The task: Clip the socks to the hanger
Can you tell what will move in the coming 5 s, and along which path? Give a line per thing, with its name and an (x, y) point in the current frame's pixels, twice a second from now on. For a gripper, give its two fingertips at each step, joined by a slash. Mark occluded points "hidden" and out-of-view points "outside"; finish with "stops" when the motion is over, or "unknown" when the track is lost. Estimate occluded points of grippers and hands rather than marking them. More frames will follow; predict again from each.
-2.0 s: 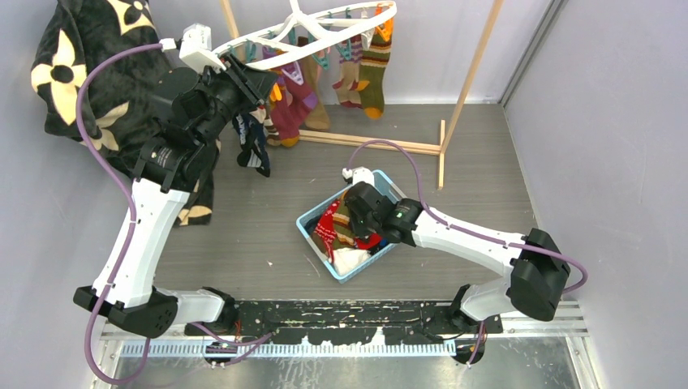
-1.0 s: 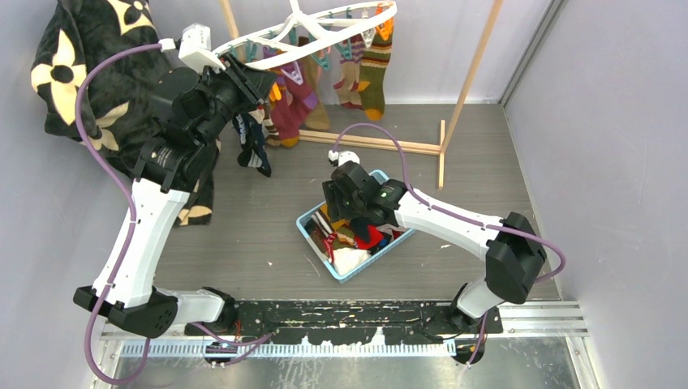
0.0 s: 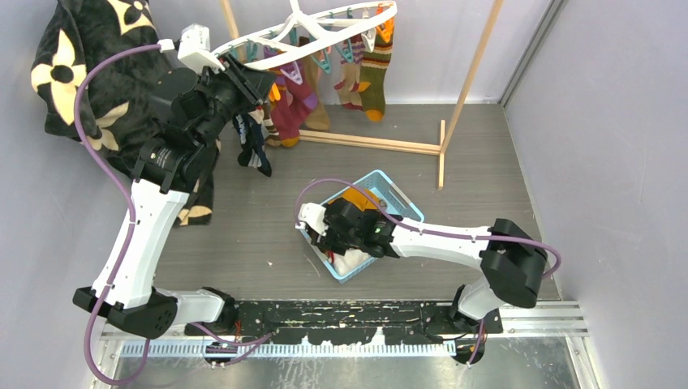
mustard yellow sock with striped cuff: (353, 205) (353, 205) (353, 205) (353, 206) (351, 206) (347, 209) (344, 212) (340, 208) (322, 191) (305, 175) (288, 164)
robot's right gripper: (329, 241)/(335, 222) (322, 243)/(326, 224) (316, 219)/(316, 219) (319, 211)/(319, 211) (305, 245)/(308, 238) (312, 258)/(318, 232) (307, 254)/(310, 235) (308, 254)/(310, 240) (308, 241)/(308, 240) (299, 146)/(300, 145) (278, 141)/(278, 141)

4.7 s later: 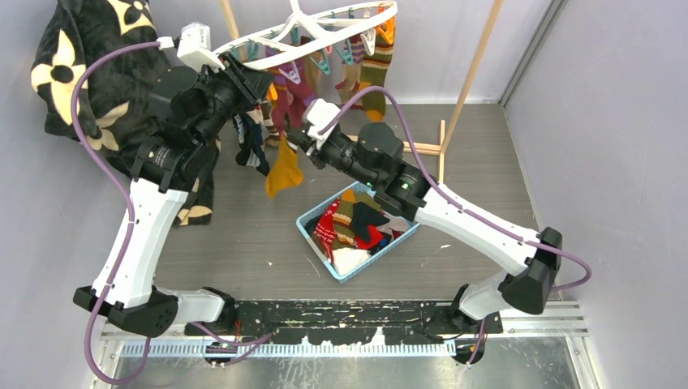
mustard yellow sock with striped cuff: (284, 164) (290, 163) (287, 158) (285, 151) (287, 149) (285, 149) (282, 148) (279, 144) (277, 137) (290, 133) (309, 134)
robot's left gripper: (262, 76)/(269, 74) (262, 76)/(270, 74) (264, 77)/(271, 74) (263, 76)/(271, 74) (263, 76)/(271, 74) (263, 76)/(271, 74) (263, 76)/(270, 74) (256, 78)/(273, 73) (252, 78)/(270, 73) (249, 79)/(269, 73) (229, 84)/(252, 77)
robot's right gripper: (289, 133)/(289, 132) (277, 136)/(277, 136) (277, 126)/(277, 126) (276, 119)/(277, 118) (275, 114)/(276, 114) (275, 110)/(275, 110) (272, 106)/(272, 106) (272, 108)/(272, 108) (270, 125)/(289, 101) (302, 106)/(315, 89) (296, 89)/(306, 79)

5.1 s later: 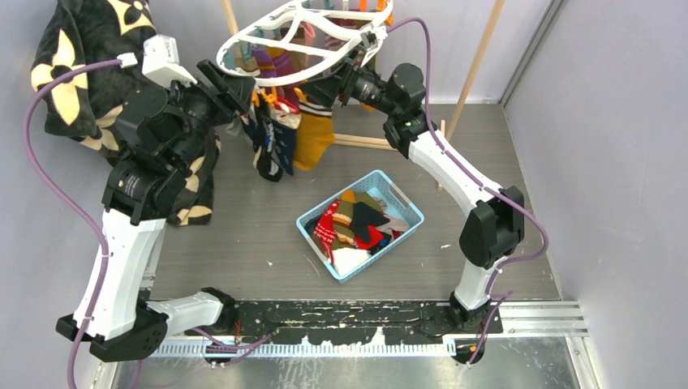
white oval clip hanger: (305, 37) (304, 35) (307, 37) (310, 36) (314, 34) (315, 32) (315, 31) (315, 31) (316, 31) (319, 36) (325, 38)
mustard yellow sock with striped cuff: (313, 134) (324, 134) (297, 147) (299, 141) (306, 131) (302, 137) (297, 127) (299, 131) (294, 128) (294, 133) (281, 133)
robot's left gripper: (228, 85)/(251, 78) (274, 104)/(294, 106) (263, 106)/(285, 113) (247, 81)/(269, 86) (245, 86)/(267, 90) (242, 84)/(264, 88) (238, 83)/(260, 86) (234, 79)/(257, 82) (232, 79)/(255, 82) (211, 86)/(251, 89) (225, 103)/(261, 107)
robot's right gripper: (299, 85)/(309, 76) (300, 87)/(306, 81) (268, 97)/(281, 87) (278, 131)/(295, 118) (330, 95)/(343, 87) (317, 84)/(323, 79) (312, 80)/(311, 72) (309, 82)/(307, 77) (302, 84)/(301, 83) (301, 86)/(302, 84) (287, 92)/(291, 90)

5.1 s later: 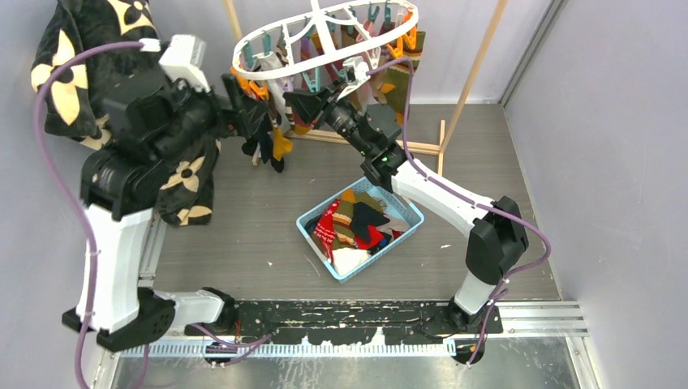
mustard yellow sock with striped cuff: (279, 133) (277, 138) (275, 128) (276, 130) (276, 132) (276, 134) (274, 134) (273, 133) (272, 133) (270, 132) (263, 128)
black sock: (368, 220) (368, 220) (368, 220) (368, 220) (368, 220) (368, 220) (368, 220) (367, 220) (366, 220) (362, 216) (352, 216)
robot's left gripper: (233, 101)/(268, 105) (264, 87)/(290, 86) (265, 77)/(286, 72) (267, 76)/(284, 70) (272, 79)/(287, 73) (277, 75)/(286, 72) (273, 73)/(280, 71) stops
robot's right gripper: (286, 93)/(290, 90) (278, 89)/(283, 86) (278, 88)/(283, 86) (278, 86)/(282, 84) (275, 87)/(280, 85) (275, 87)/(280, 85) (305, 132)/(334, 119) (338, 188)/(362, 182) (350, 224)/(366, 220) (353, 216)/(354, 216) (343, 212)/(344, 212)

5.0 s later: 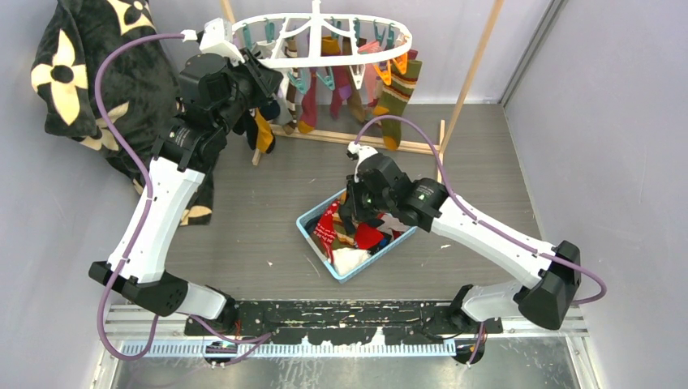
black sock: (351, 216) (348, 226) (344, 233) (341, 235) (339, 236) (345, 233) (352, 232) (352, 235) (351, 232) (350, 229) (353, 237)
robot's right gripper: (343, 212)/(343, 212) (336, 207)/(341, 207) (332, 207)/(350, 198) (337, 249)/(344, 227) (330, 241)/(333, 231) (325, 210)/(325, 210) (369, 231)/(377, 228) (357, 233)/(368, 218) (335, 254)/(340, 236) (338, 243)/(341, 234) (339, 228)/(340, 226)

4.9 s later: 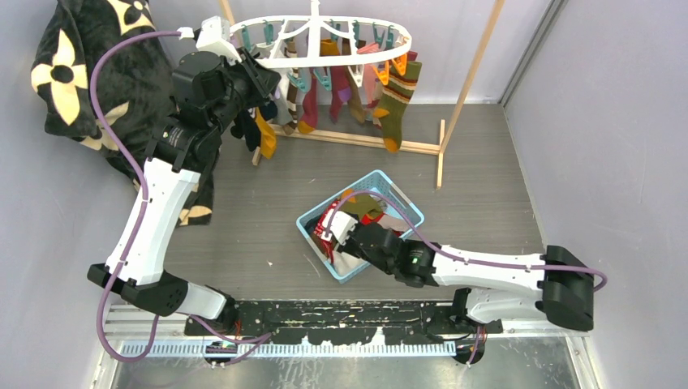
black sock: (354, 235) (347, 243) (339, 237) (327, 211) (315, 185) (302, 165) (292, 145) (291, 137) stops
robot's right gripper: (339, 229)/(341, 227) (336, 240)/(339, 236) (337, 241)/(342, 234) (347, 224)/(347, 224) (318, 169)/(319, 169) (287, 141)/(287, 141) (284, 120)/(285, 119) (281, 113)/(282, 112) (281, 112)/(281, 111) (281, 108)/(281, 107) (281, 104)/(282, 104)

